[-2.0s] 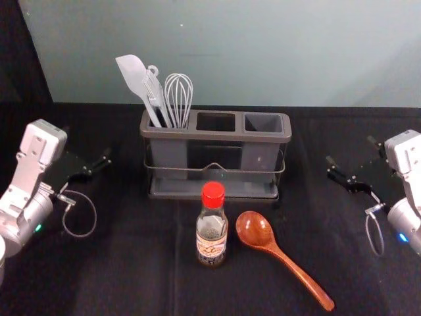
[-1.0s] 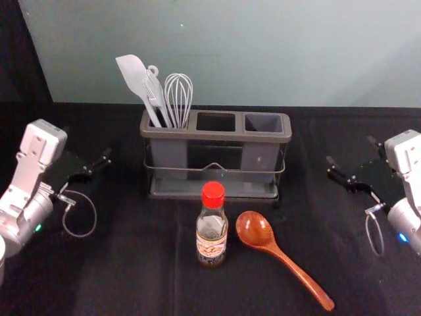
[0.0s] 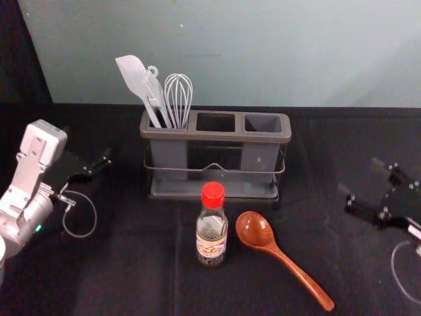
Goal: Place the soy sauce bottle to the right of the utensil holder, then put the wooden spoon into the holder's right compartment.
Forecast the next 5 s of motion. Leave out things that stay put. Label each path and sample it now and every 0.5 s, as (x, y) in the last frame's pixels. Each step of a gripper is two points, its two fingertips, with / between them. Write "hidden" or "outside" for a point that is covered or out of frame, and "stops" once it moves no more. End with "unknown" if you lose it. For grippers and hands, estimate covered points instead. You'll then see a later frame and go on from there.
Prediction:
soy sauce bottle with red cap: (212, 226) (212, 226) (212, 226) (212, 226) (212, 226) (212, 226) (212, 226) (212, 225) (217, 226) (256, 221) (328, 200)
robot's right gripper: (338, 192)/(370, 166) (309, 223)/(330, 187) (260, 238)/(276, 197) (226, 234)/(242, 191) (207, 226)/(223, 184) (193, 217)/(211, 176) (194, 215)/(210, 177) (197, 205)/(206, 185) (205, 203)/(212, 187) (247, 197)/(254, 181) (323, 175)/(333, 162)

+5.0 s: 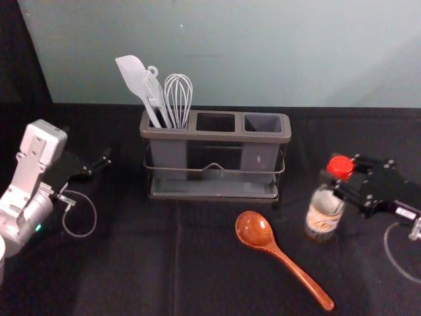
soy sauce bottle with red cap: (328, 200) (336, 175) (323, 160) (313, 157) (312, 157) stops
robot's right gripper: (323, 175)/(333, 162) (334, 145)/(345, 134) (318, 132)/(328, 123) (306, 130)/(316, 121) (303, 131)/(313, 122) (305, 131)/(314, 123) (305, 131)/(315, 122) (299, 136)/(320, 117) (298, 139)/(323, 116) (305, 134)/(332, 110) (330, 136)/(360, 108)

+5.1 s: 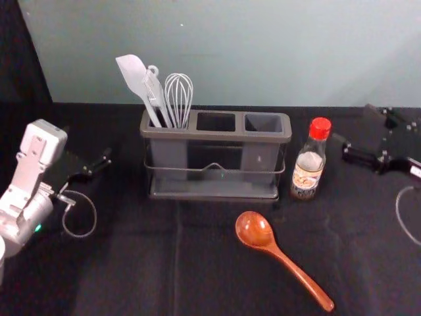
wooden spoon: (280, 255) (280, 255) (280, 255) (280, 255) (280, 255) (280, 255) (280, 255) (280, 255) (280, 255) (280, 255) (278, 236)
robot's right gripper: (333, 143)/(364, 114) (299, 197)/(327, 162) (256, 246)/(280, 213) (248, 248)/(273, 217) (244, 246)/(268, 216) (242, 246)/(266, 217) (240, 246)/(264, 218) (240, 246)/(264, 217) (241, 243)/(262, 219) (241, 243)/(262, 219) (239, 226)/(261, 201)

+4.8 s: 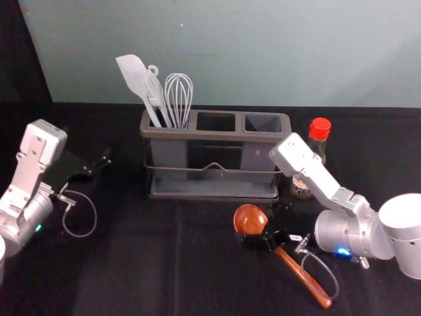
wooden spoon: (277, 250) (280, 216) (282, 164) (275, 112) (267, 60) (262, 45) (254, 45) (249, 50) (247, 56) (250, 70) (255, 86)
robot's right gripper: (239, 238)/(259, 213) (241, 201)/(264, 174) (242, 147)/(270, 116) (242, 65)/(278, 38) (234, 20)/outside (231, 13)/outside (220, 16)/outside (216, 24)/outside (215, 32)/(249, 8) (218, 48)/(252, 24) (227, 64)/(260, 41)

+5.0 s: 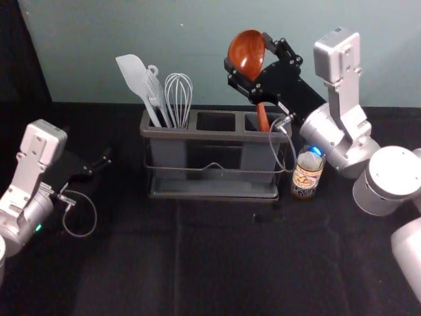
wooden spoon: (255, 86) (257, 98) (259, 117) (259, 119) (254, 123) stops
robot's right gripper: (227, 64)/(260, 41) (232, 77)/(265, 55) (237, 97)/(269, 74) (239, 101)/(271, 78) (236, 103)/(274, 76) (236, 102)/(274, 75) (240, 93)/(280, 63) (267, 115)/(306, 82) (289, 167)/(325, 134) (286, 203)/(321, 174) (285, 211)/(320, 186)

